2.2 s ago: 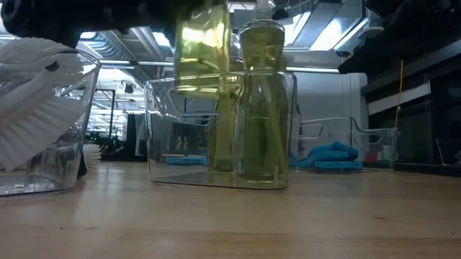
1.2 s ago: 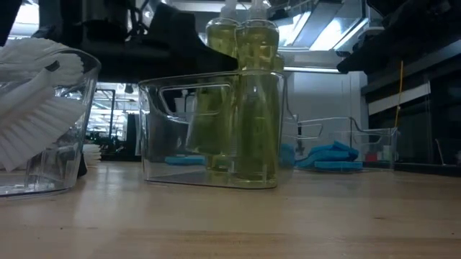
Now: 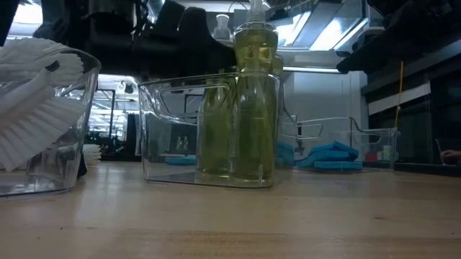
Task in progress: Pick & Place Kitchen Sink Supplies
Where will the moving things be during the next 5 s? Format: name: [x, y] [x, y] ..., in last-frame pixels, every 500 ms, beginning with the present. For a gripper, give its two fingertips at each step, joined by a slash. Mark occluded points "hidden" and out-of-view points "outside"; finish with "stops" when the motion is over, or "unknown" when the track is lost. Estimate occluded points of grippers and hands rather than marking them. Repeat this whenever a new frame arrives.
yellow dish soap bottle: [218, 102] [209, 90] [207, 102] [212, 102] stops
robot's left gripper: [233, 70]/[245, 58] [217, 65]/[227, 51] [218, 73]/[228, 58] [225, 70]/[235, 58] [225, 70]/[237, 51] [225, 71]/[238, 52] [212, 58]/[221, 39] [185, 34]/[201, 18] [176, 79]/[194, 67] [188, 104]/[205, 98] [175, 128]/[194, 127]

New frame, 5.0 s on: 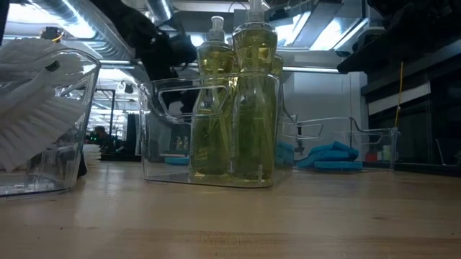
blue sponge: [185, 160] [185, 160] [185, 159] [184, 158] [184, 149] [184, 128] [186, 91] [203, 33] [224, 0] hidden [318, 1]
robot's left gripper: [175, 128]/[194, 127] [171, 144]/[190, 145] [180, 148]/[196, 150] [173, 163]/[187, 166] [178, 163]/[182, 164] [188, 131]/[188, 131] [184, 85]/[184, 85] [198, 33]/[198, 33] outside outside outside
robot's right gripper: [355, 61]/[338, 71] [355, 61]/[338, 71] [355, 62]/[338, 71] [354, 60]/[337, 70] [354, 60]/[337, 70] [354, 60]/[337, 70] [353, 57]/[337, 70] [344, 32]/[328, 45] outside outside outside

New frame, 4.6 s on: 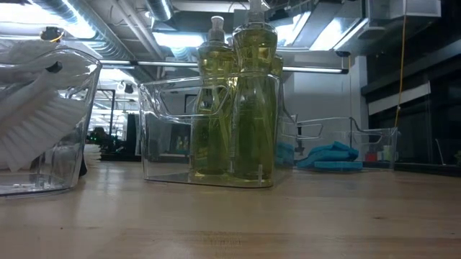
blue sponge: hidden [318, 1] [321, 0] [320, 1] [316, 7] [314, 26] [325, 64] [332, 99] [325, 122] [318, 144] [318, 145]
robot's left gripper: outside outside outside outside outside outside [220, 19]/[227, 14] [189, 44]/[199, 43] [187, 48]/[197, 46] [174, 62]/[184, 61] [156, 92]/[162, 93]
robot's right gripper: outside outside outside outside outside [322, 5]/[322, 5] [325, 52]/[326, 52] [335, 86]/[336, 86] [328, 100]/[335, 98] [313, 101]/[327, 98] [308, 96]/[321, 97]

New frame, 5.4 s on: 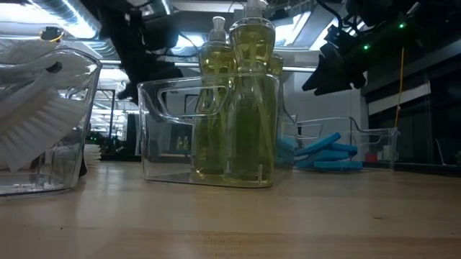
blue sponge: hidden hidden hidden hidden hidden hidden hidden [192, 58] [204, 15] hidden hidden
robot's left gripper: [160, 121]/[165, 120] [194, 119]/[195, 119] [201, 138]/[206, 135] [204, 149]/[215, 147] [199, 162]/[210, 161] [200, 163]/[200, 163] [194, 144]/[194, 144] [180, 85]/[181, 85] [195, 17]/[195, 17] outside outside
robot's right gripper: [303, 90]/[315, 94] [303, 90]/[315, 94] [300, 102]/[311, 103] [293, 99]/[302, 101] [293, 99]/[302, 101] [292, 99]/[302, 101] [293, 99]/[302, 101] [292, 98]/[301, 101] [292, 56]/[300, 66] outside/[297, 1] outside/[290, 4]

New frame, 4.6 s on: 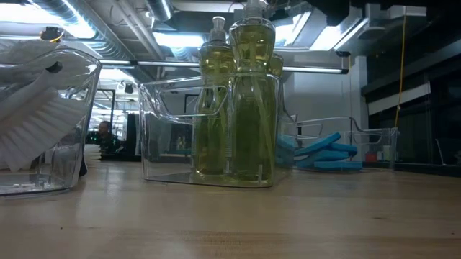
blue sponge: hidden hidden [273, 0] [274, 4] [278, 4] [301, 28] [330, 61] [340, 93] [323, 112] [319, 122] [318, 126]
robot's left gripper: outside outside outside outside outside outside outside [207, 48]/[207, 48] [210, 51]/[210, 51] [209, 53]/[209, 53] [208, 55]/[208, 55]
robot's right gripper: outside outside/[288, 5] outside outside/[279, 2] [288, 5]/[288, 6] [315, 33]/[315, 33] [341, 64]/[341, 64] [350, 92]/[352, 92] [330, 115]/[332, 116] [327, 116]/[330, 117] [322, 112]/[331, 117]

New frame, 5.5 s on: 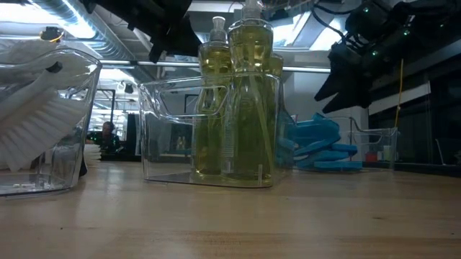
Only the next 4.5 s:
yellow dish soap bottle: [214, 103] [212, 101] [196, 95] [184, 94] [176, 98] stops
robot's left gripper: [209, 55]/[209, 55] [209, 52]/[209, 52] [165, 57]/[165, 57] [138, 66]/[138, 66] [64, 77]/[64, 77] [45, 91]/[48, 92] [62, 103]/[67, 104] [82, 102]/[83, 103] [93, 98]/[93, 98] [120, 84]/[121, 84]
robot's right gripper: [315, 101]/[322, 112] [309, 81]/[311, 98] [309, 81]/[311, 97] [309, 81]/[311, 97] [309, 81]/[311, 97] [310, 82]/[310, 97] [318, 82]/[311, 95] [343, 53]/[330, 73] [362, 50]/[348, 68] [357, 76]/[350, 89]

